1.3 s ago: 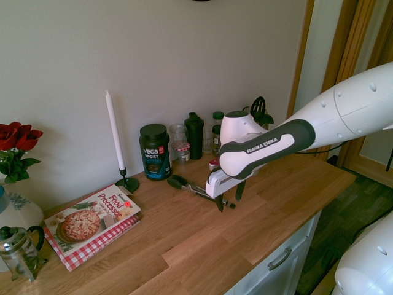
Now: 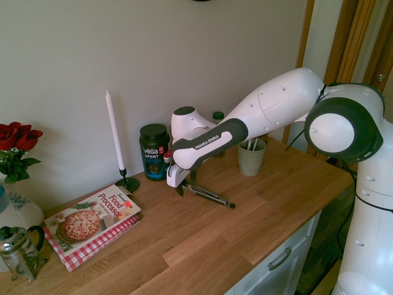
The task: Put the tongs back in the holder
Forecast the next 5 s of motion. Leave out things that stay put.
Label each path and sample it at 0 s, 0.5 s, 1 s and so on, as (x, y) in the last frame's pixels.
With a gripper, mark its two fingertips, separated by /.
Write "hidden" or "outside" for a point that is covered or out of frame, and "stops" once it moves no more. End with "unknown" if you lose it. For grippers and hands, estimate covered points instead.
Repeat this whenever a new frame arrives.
metal tongs with black tips: (199, 191) (199, 191) (199, 191) (199, 193) (201, 184) (204, 164) (215, 139) (234, 111) (252, 110) (254, 128) (254, 138)
robot gripper: (182, 197)/(193, 182) (182, 198)/(193, 184) (182, 199)/(193, 186) (185, 198)/(191, 190) (188, 183)/(192, 179) (196, 159)/(201, 155) (212, 134)/(216, 131) (231, 106)/(235, 103) (248, 104)/(252, 101) (253, 120)/(256, 117) (253, 131)/(257, 128)

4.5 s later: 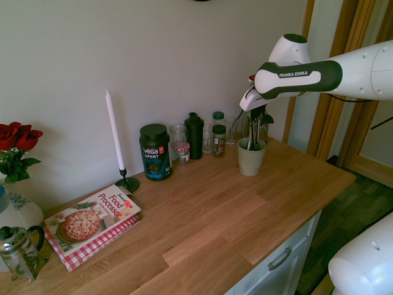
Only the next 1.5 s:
metal tongs with black tips: (254, 129) (254, 138) (253, 141) (242, 137)
robot gripper: (253, 121)/(257, 119) (253, 131)/(257, 129) (252, 134)/(259, 129) (246, 126)/(259, 118)

